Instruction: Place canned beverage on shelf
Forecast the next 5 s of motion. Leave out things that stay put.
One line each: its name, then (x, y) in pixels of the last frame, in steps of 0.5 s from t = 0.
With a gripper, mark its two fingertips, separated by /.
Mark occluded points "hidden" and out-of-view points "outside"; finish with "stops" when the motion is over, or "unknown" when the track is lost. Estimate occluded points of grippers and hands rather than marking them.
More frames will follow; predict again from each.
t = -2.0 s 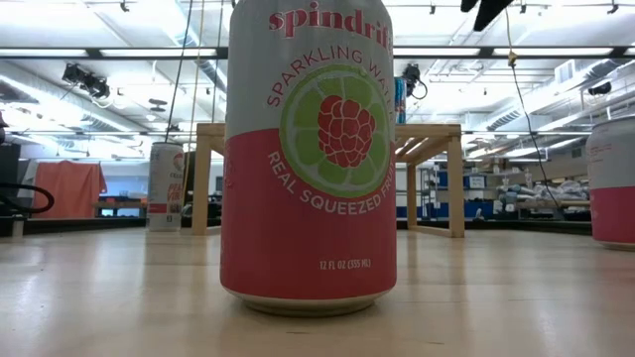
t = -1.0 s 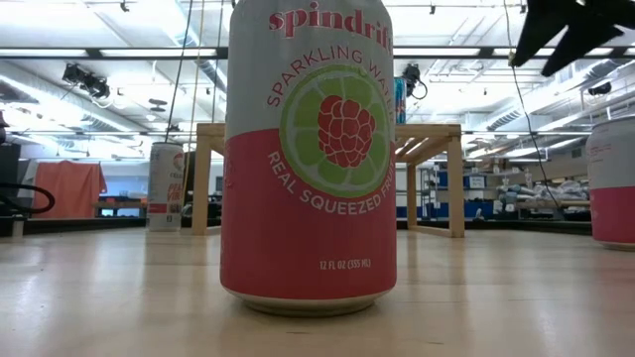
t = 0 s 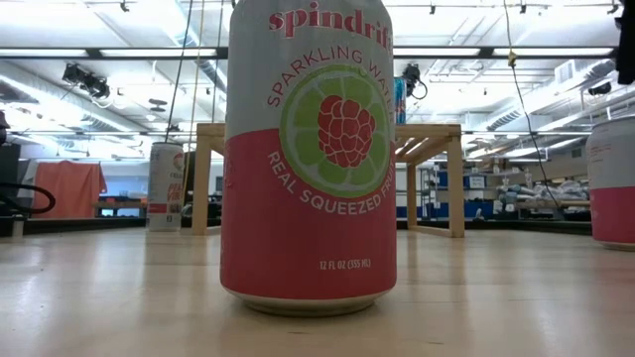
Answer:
pink and white Spindrift can: (631, 183) (632, 183) (633, 182) (633, 182) (632, 183) (626, 183) (621, 183) (613, 184) (602, 184) (599, 181) (578, 150)
robot's right gripper: (623, 69)/(626, 82) (628, 110)/outside (622, 117)/(631, 123) (627, 106)/outside outside (623, 138)/outside (612, 141)/(626, 153) (599, 148)/(616, 159) (587, 149)/(605, 160) (585, 135)/(599, 147) (561, 105)/(579, 121)

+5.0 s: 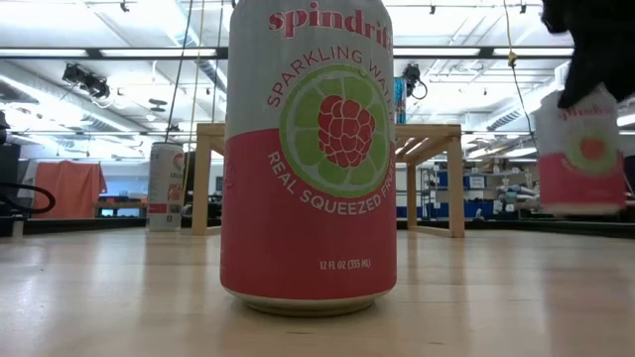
pink and white Spindrift can: (578, 150) (532, 115) (486, 79) (463, 72) (451, 66) (429, 42) (415, 35) (401, 28) (390, 20) (365, 28) hidden
robot's left gripper: outside outside outside outside outside outside outside (285, 22)/outside (298, 52)/(300, 24) (325, 41)/(327, 11) (338, 54)/(341, 22)
robot's right gripper: (561, 105)/(579, 121) (499, 49)/(515, 68) (472, 36)/(488, 55) (457, 38)/(471, 57) (448, 34)/(461, 55) (425, 5)/(437, 30) outside/(417, 20) outside/(415, 19) outside/(405, 11) outside/(378, 22) outside/(356, 27)

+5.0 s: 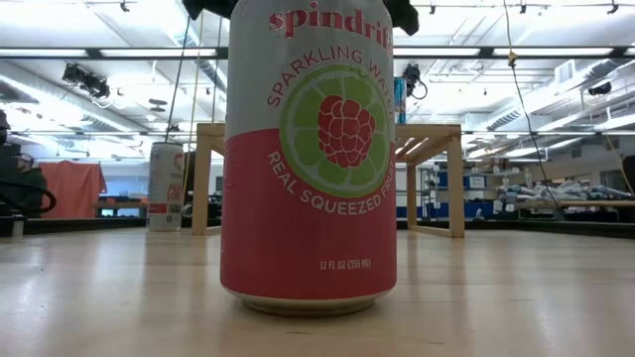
robot's left gripper: (338, 54)/(341, 22) (339, 55)/(341, 23) (337, 55)/(340, 30) (329, 65)/(333, 46) (330, 74)/(334, 57) (326, 78)/(329, 63) (326, 98)/(327, 83) (307, 101)/(307, 87) (317, 96)/(315, 83) (315, 102)/(316, 90) (317, 93)/(319, 79)
robot's right gripper: outside/(356, 27) outside/(345, 28) outside/(343, 29) outside outside outside outside outside outside stops

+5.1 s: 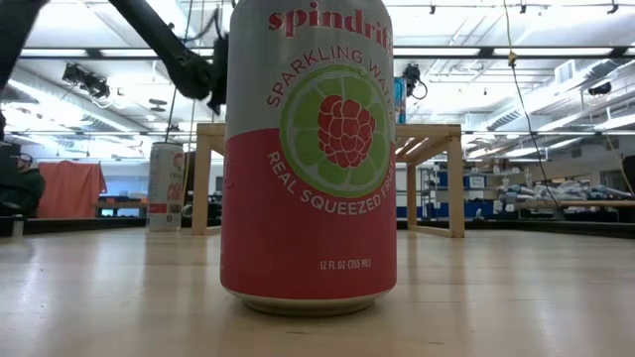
robot's left gripper: (319, 102)/(321, 89) (323, 115)/(326, 102) stops

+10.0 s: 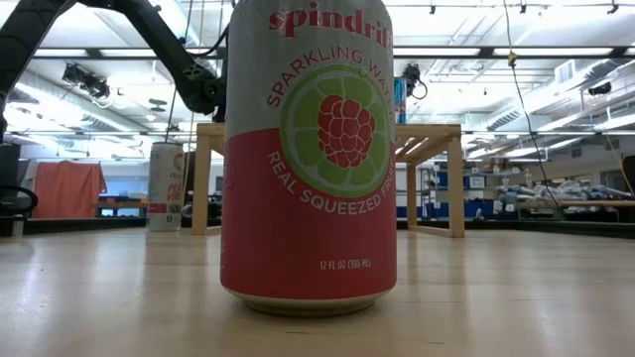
robot's right gripper: outside outside outside outside outside outside outside outside outside outside outside/(428, 4)

